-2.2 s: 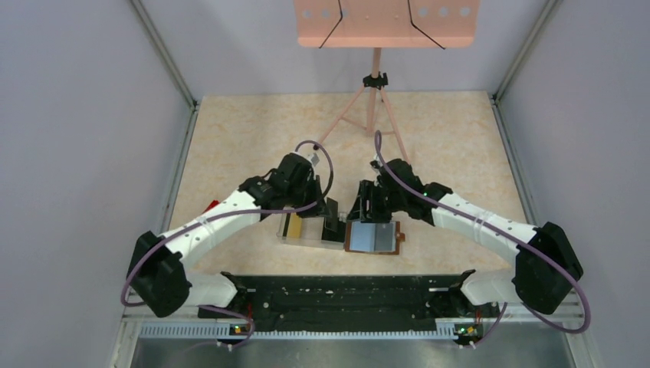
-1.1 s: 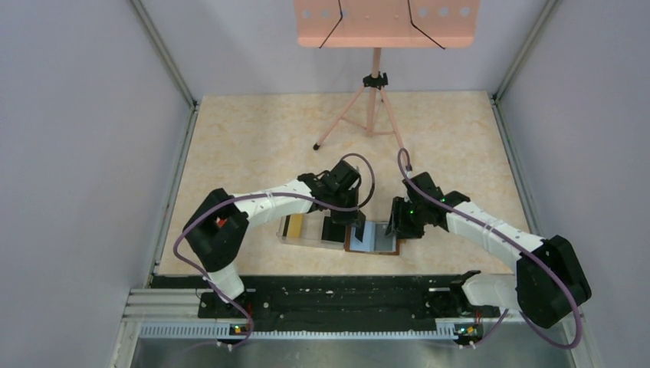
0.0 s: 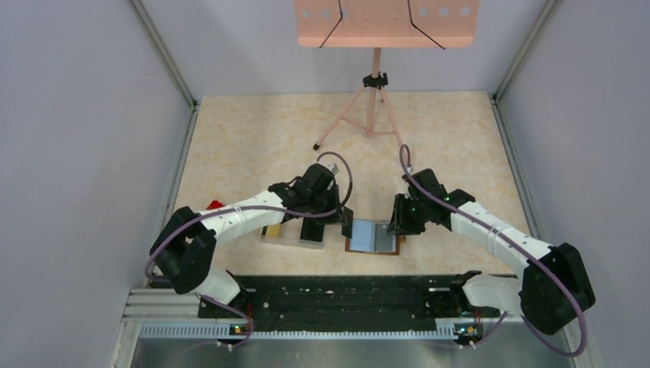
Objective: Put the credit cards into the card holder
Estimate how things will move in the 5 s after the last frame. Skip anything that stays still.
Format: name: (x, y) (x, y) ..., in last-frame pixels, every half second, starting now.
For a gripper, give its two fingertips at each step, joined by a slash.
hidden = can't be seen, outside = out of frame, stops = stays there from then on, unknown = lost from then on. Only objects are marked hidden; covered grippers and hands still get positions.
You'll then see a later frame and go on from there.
black credit card: (347, 222) (360, 227) (369, 231) (370, 233) (371, 234) (371, 235) (373, 235) (375, 236) (374, 237) (371, 238) (379, 239)
robot's left gripper: (346, 222)/(346, 222) (367, 226)/(367, 226) (367, 231)/(367, 231) (370, 232)/(370, 232) (370, 233)/(370, 233) (370, 236)/(370, 236) (370, 237)/(370, 237) (374, 236)/(374, 236) (372, 237)/(377, 236) (367, 237)/(379, 236) (376, 239)/(388, 238)
robot's right gripper: (389, 231)/(395, 232) (399, 243)/(403, 243) (402, 242)/(405, 243) (400, 244)/(403, 245) stops

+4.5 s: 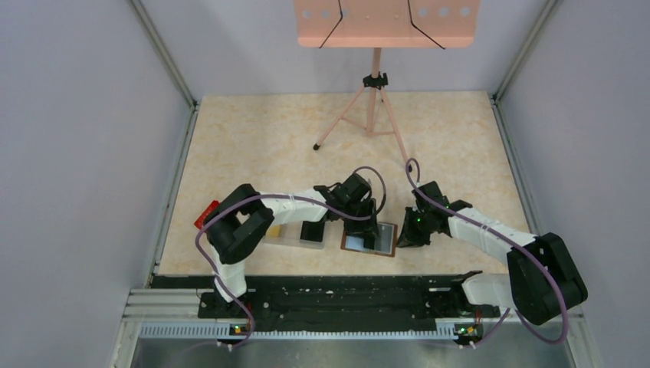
clear plastic card tray: (294, 230) (294, 230) (294, 230) (294, 230) (294, 230) (294, 230) (294, 230) (296, 230) (298, 230) (302, 229) (306, 228)
black credit card: (371, 238) (379, 239) (382, 240) stops
gold credit card: (274, 227) (274, 227) (274, 227) (274, 227) (274, 227) (274, 227) (274, 227) (276, 229) (278, 230) (282, 230) (287, 230)
robot's left gripper: (367, 237)/(379, 236) (376, 239)/(388, 238) (369, 239)/(384, 241) (378, 242)/(391, 244) (360, 224)/(384, 230) (328, 218)/(351, 218) (278, 216)/(300, 210) (262, 223)/(285, 220) (265, 226)/(287, 222) (296, 230)/(312, 225) (313, 233)/(326, 230)
robot's right gripper: (398, 244)/(399, 245) (398, 245)/(399, 245) (398, 245)/(399, 245) (398, 245)/(400, 245) (395, 235)/(402, 237) (366, 226)/(382, 229) (319, 229)/(336, 228) (324, 226)/(328, 225) (329, 220)/(330, 220) (340, 217)/(352, 216) (357, 216)/(368, 217)

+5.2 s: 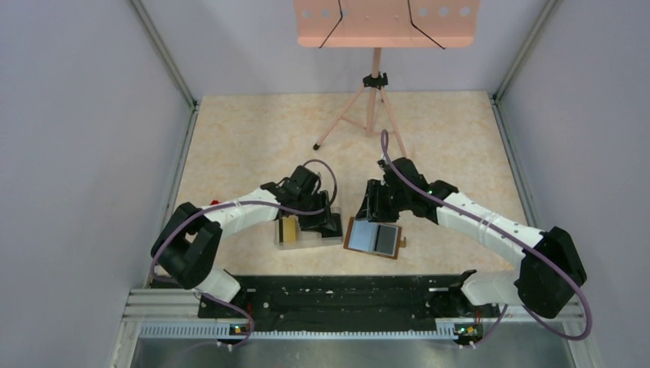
robot's left gripper: (323, 230)/(335, 228) (312, 225)/(333, 223) (324, 229)/(335, 228) (319, 228)/(339, 227) (291, 218)/(309, 212) (267, 229)/(279, 224) (269, 233)/(280, 229) (274, 234)/(281, 231) (285, 234)/(292, 232) stops
robot's right gripper: (357, 217)/(368, 219) (356, 220)/(367, 221) (356, 221)/(366, 222) (356, 222)/(367, 223) (324, 225)/(334, 224) (300, 232)/(309, 232) (297, 235)/(309, 234) (291, 233)/(301, 232) (295, 232)/(295, 232) stops

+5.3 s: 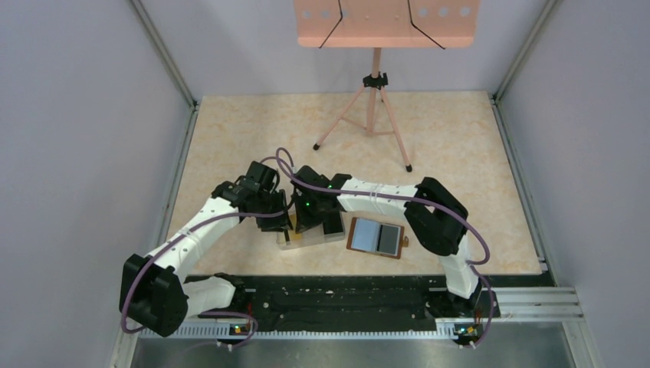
robot's left gripper: (283, 230)/(291, 228) (278, 232)/(287, 230) (277, 231)/(286, 230) (276, 231)/(285, 229) (275, 232)/(285, 230) (273, 230)/(284, 228) (272, 225)/(285, 223) (272, 228)/(284, 226) (278, 232)/(280, 232) (278, 237)/(278, 237) (279, 238)/(279, 238)
robot's right gripper: (299, 232)/(299, 232) (301, 233)/(302, 233) (300, 233)/(300, 233) (292, 234)/(294, 233) (290, 235)/(294, 235) (286, 234)/(286, 234) (284, 231)/(284, 231) (283, 234)/(289, 233) (292, 235)/(304, 234) (293, 235)/(303, 235) (290, 234)/(295, 234)

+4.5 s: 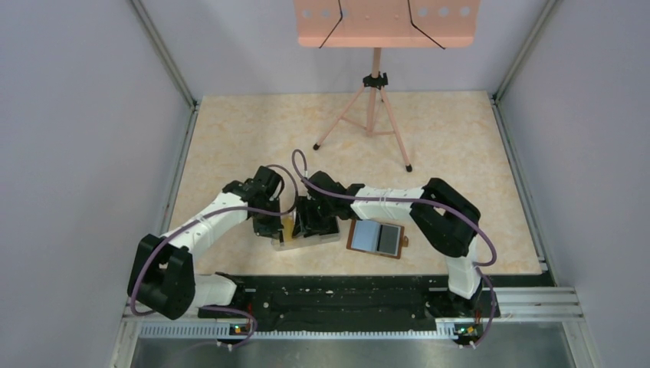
robot's left gripper: (278, 237)/(278, 237) (279, 238)/(279, 238) (279, 238)/(279, 238) (274, 231)/(280, 230) (260, 229)/(275, 225) (264, 233)/(278, 229) (266, 234)/(279, 230) (275, 233)/(278, 232) (270, 231)/(272, 230) stops
robot's right gripper: (294, 235)/(303, 235) (290, 234)/(295, 234) (294, 234)/(294, 234) (286, 231)/(289, 231) (284, 229)/(291, 229) (283, 230)/(291, 230) (290, 233)/(296, 233) (284, 233)/(286, 233) stops

